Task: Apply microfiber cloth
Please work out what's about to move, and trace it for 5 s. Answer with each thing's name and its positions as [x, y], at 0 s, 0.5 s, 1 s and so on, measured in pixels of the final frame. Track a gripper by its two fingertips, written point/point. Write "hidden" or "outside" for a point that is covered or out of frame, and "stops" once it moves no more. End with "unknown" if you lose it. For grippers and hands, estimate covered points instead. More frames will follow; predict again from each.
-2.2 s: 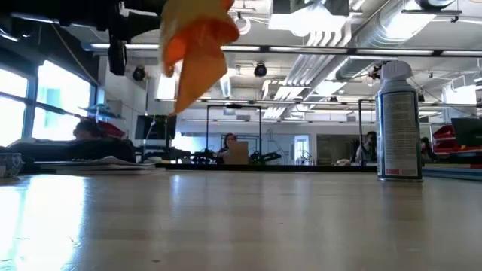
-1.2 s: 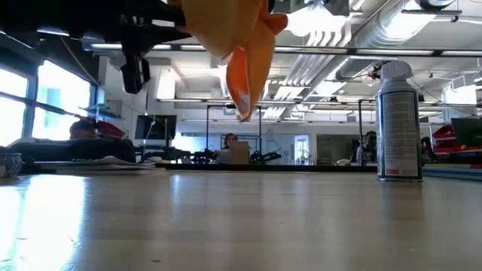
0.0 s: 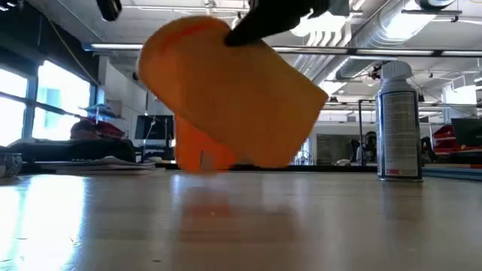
orange microfiber cloth: [230, 96] [212, 50] [200, 11] [203, 27] [227, 60] [252, 93] [266, 118] [266, 129] [266, 141] [243, 145] [238, 149]
pink smartphone: hidden hidden [207, 3] hidden hidden hidden [200, 128] [201, 134] [201, 141] [203, 141] [206, 140]
left gripper: outside outside [181, 5]/[178, 14] outside outside outside [184, 128]/[182, 139] [190, 127]/[186, 137] [196, 126]/[190, 135] stops
right gripper: [225, 42]/[230, 38] [208, 8]/[213, 4] outside outside outside outside [250, 71]/[255, 67] [247, 95]/[252, 91] [244, 118]/[249, 114] [217, 121]/[222, 118] [199, 123]/[204, 120]

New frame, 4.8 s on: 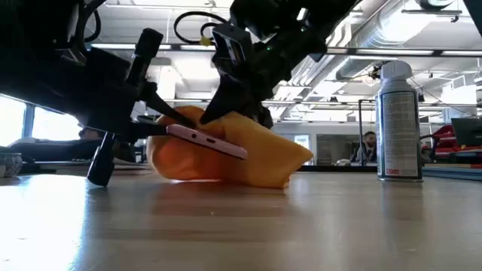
orange microfiber cloth: [229, 148] [233, 151] [213, 141] [205, 137] [209, 133] [209, 129] [205, 129] [220, 130] [219, 118] [214, 116] [210, 119]
pink smartphone: [205, 141] [206, 143] [203, 137] [204, 116] [215, 100] [218, 87] [209, 74] [205, 55] [208, 56] [212, 60] [216, 63]
left gripper: [197, 126]/[190, 135] [196, 126]/[188, 135] [193, 121]/[187, 130] [190, 109]/[188, 119] [194, 100]/[195, 110] [194, 91]/[195, 102] [187, 83]/[188, 93] [185, 70]/[186, 80] [188, 72]/[188, 82] [190, 76]/[190, 86] [192, 80]/[192, 90]
right gripper: [200, 123]/[206, 120] [200, 124]/[205, 120] [186, 108]/[192, 105] [185, 99]/[191, 97] [192, 92]/[198, 90] [195, 86]/[201, 83] [197, 85]/[202, 83] [214, 89]/[219, 86] [206, 64]/[212, 61] [203, 60]/[208, 57] [202, 63]/[207, 60]

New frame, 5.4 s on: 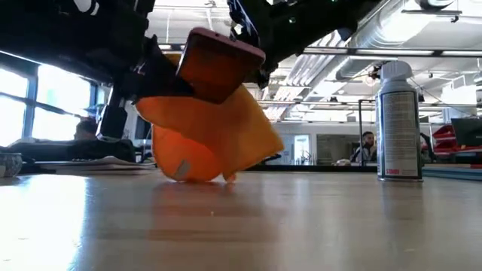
orange microfiber cloth: [207, 120] [220, 116] [238, 104] [260, 76] [282, 48] [293, 49] [290, 79] [286, 68] [273, 84] [259, 100] [254, 108]
pink smartphone: [219, 66] [224, 59] [233, 59] [227, 74] [222, 90] [213, 92] [199, 75] [193, 70] [193, 57] [194, 43] [192, 44]
left gripper: [194, 83]/[194, 93] [201, 86]/[200, 95] [212, 90]/[209, 100] [208, 111]/[204, 120] [205, 131]/[200, 139] [196, 121]/[191, 130] [182, 84]/[178, 93] [180, 102]/[175, 111] [182, 82]/[178, 91] [185, 61]/[182, 70] [183, 61]/[181, 70]
right gripper: [201, 66]/[206, 62] [194, 59]/[199, 56] [182, 48]/[187, 44] outside outside outside [257, 21]/[262, 17] outside outside [215, 36]/[221, 33] [214, 40]/[220, 37]

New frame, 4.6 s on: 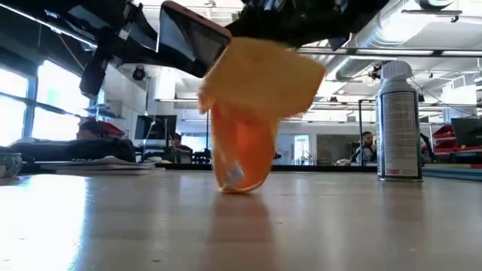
orange microfiber cloth: [256, 103] [254, 109] [251, 115] [252, 121] [279, 125] [298, 130] [287, 149] [295, 165] [296, 167] stops
pink smartphone: [194, 41] [191, 44] [189, 48] [185, 51] [182, 54] [183, 73] [193, 140] [204, 159] [210, 165] stops
left gripper: [185, 57]/[183, 66] [183, 62]/[180, 71] [180, 66]/[178, 75] [177, 70]/[175, 79] [175, 73]/[173, 83] [176, 90]/[174, 99] [187, 146]/[182, 155] [195, 152]/[190, 161] [201, 153]/[196, 162] stops
right gripper: [215, 36]/[221, 33] [214, 41]/[219, 38] [213, 46]/[218, 43] [210, 50]/[215, 47] [242, 65]/[247, 61] [263, 82]/[268, 78] [236, 115]/[241, 111] [226, 149]/[231, 145] [222, 156]/[226, 151] [226, 161]/[230, 157] [232, 168]/[236, 163]

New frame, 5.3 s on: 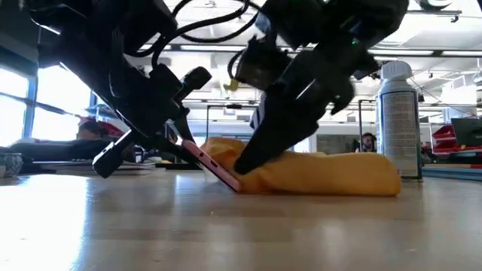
orange microfiber cloth: [297, 170] [302, 170] [296, 170] [273, 168] [282, 169] [283, 170] [294, 171] [302, 153] [305, 122] [307, 102] [305, 126]
pink smartphone: [211, 166] [205, 166] [201, 166] [196, 166] [197, 166] [196, 166] [196, 166] [203, 147] [213, 115] [220, 95] [216, 128]
left gripper: [202, 154]/[197, 163] [199, 153]/[194, 163] [195, 153]/[190, 162] [191, 151]/[185, 160] [191, 152]/[186, 161] [193, 152]/[186, 161] [194, 152]/[187, 162] [198, 148]/[190, 157] [202, 140]/[195, 149] [203, 137]/[196, 145] [190, 150]/[184, 157]
right gripper: [236, 172]/[240, 167] [229, 176]/[233, 171] [215, 166]/[219, 160] [206, 160]/[211, 157] [201, 157]/[206, 153] [210, 165]/[215, 161] [220, 176]/[224, 171] [238, 146]/[242, 141] [260, 88]/[265, 84] [275, 50]/[280, 46] [262, 91]/[267, 87]

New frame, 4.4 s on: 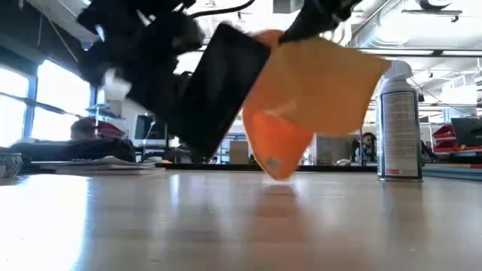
orange microfiber cloth: [307, 97] [306, 121] [304, 145] [302, 169] [295, 163] [297, 161] [357, 159] [348, 168] [348, 157] [308, 165] [306, 163]
pink smartphone: [221, 89] [217, 121] [214, 154] [210, 186] [211, 185] [215, 185] [242, 185] [244, 186] [242, 185] [226, 183] [216, 183]
left gripper: [206, 134]/[199, 143] [193, 147]/[187, 155] [180, 160]/[174, 167] [167, 173]/[162, 179] [169, 170]/[156, 173] [172, 170]/[155, 177] [194, 176]/[183, 189] [200, 176]/[192, 190] [189, 178]/[180, 193] [213, 182]/[205, 197] [206, 162]/[201, 170]
right gripper: [278, 42]/[283, 38] [264, 83]/[269, 79] [251, 123]/[256, 119] [237, 164]/[242, 160] [239, 149]/[244, 145] [248, 148]/[251, 143] [333, 162]/[330, 156] [291, 168]/[291, 162] [309, 150]/[308, 144] [257, 164]/[259, 158] [251, 154]/[253, 149]

